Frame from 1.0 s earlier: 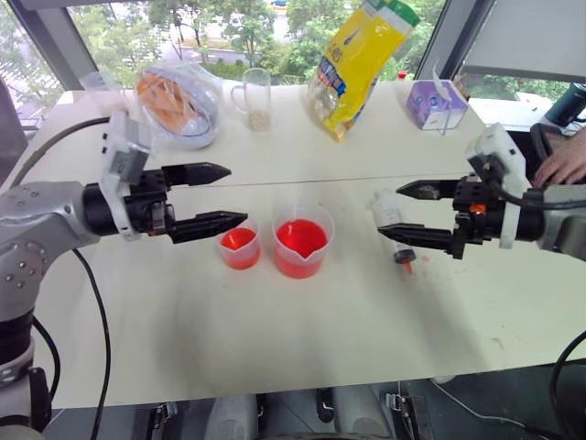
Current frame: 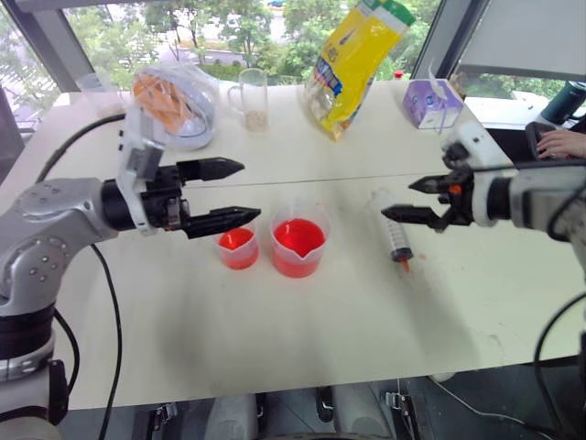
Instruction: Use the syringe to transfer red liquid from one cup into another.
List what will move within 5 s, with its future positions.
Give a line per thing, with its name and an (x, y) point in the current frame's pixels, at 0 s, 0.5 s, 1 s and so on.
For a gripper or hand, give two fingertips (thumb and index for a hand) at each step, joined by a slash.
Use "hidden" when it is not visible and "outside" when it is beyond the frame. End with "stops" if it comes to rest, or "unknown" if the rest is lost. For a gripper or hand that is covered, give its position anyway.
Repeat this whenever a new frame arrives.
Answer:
clear plastic syringe: (394, 229) (394, 229) (401, 229) (372, 166) (319, 123) (307, 169) (297, 206) (296, 204) (300, 196) (301, 194) (300, 186)
left gripper: (244, 166)/(262, 212) (251, 164)/(268, 209) (250, 167)/(270, 211) (250, 148)/(268, 193) (264, 135)/(276, 182) (276, 142)/(289, 187) (289, 148)/(301, 190) (297, 159)/(299, 165) (301, 147)/(303, 153) (302, 142)/(305, 147) (285, 132)/(293, 153)
right gripper: (380, 212)/(408, 186) (375, 223)/(401, 217) (376, 220)/(389, 216) (348, 159)/(364, 153) (294, 114)/(323, 100) (285, 164)/(311, 147) (277, 203)/(301, 184) (276, 204)/(300, 185) (280, 197)/(305, 179) (281, 198)/(306, 180) (280, 192)/(306, 174)

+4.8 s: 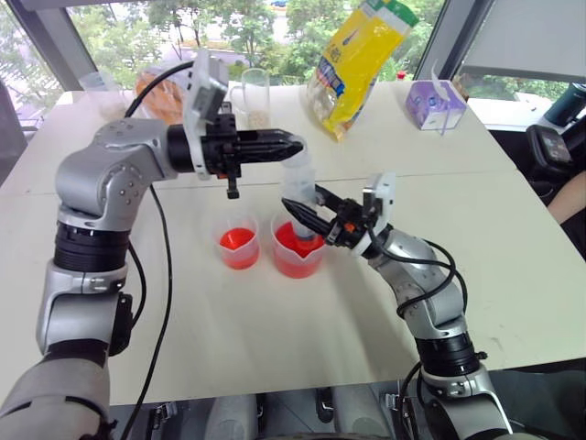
clear plastic syringe: (300, 194) (300, 172) (252, 103) (219, 171) (218, 175) (216, 176) (222, 164) (229, 151) (317, 126) (388, 206) (396, 228)
left gripper: (301, 141)/(304, 147) (261, 119)/(277, 161) (174, 82)/(197, 123) (177, 82)/(206, 124) (196, 98)/(209, 119) (204, 111)/(208, 118) (201, 120)/(211, 134) (197, 126)/(219, 158) (212, 140)/(234, 180) (241, 161)/(258, 203) (247, 165)/(265, 209)
right gripper: (281, 200)/(306, 181) (279, 181)/(307, 162) (224, 108)/(256, 93) (195, 175)/(223, 154) (196, 183)/(222, 161) (193, 184)/(219, 162) (197, 170)/(224, 148) (203, 152)/(231, 132) (294, 116)/(317, 108) (367, 194)/(382, 191) (368, 218)/(383, 215)
hand on the left: outside outside outside outside outside outside outside (526, 126)/(522, 136) (508, 118)/(499, 122) (494, 136)/(484, 134) (497, 137)/(489, 135)
hand on the right: outside outside outside outside outside outside outside (570, 220)/(566, 230) outside (578, 142)/(541, 148) (570, 155)/(540, 152)

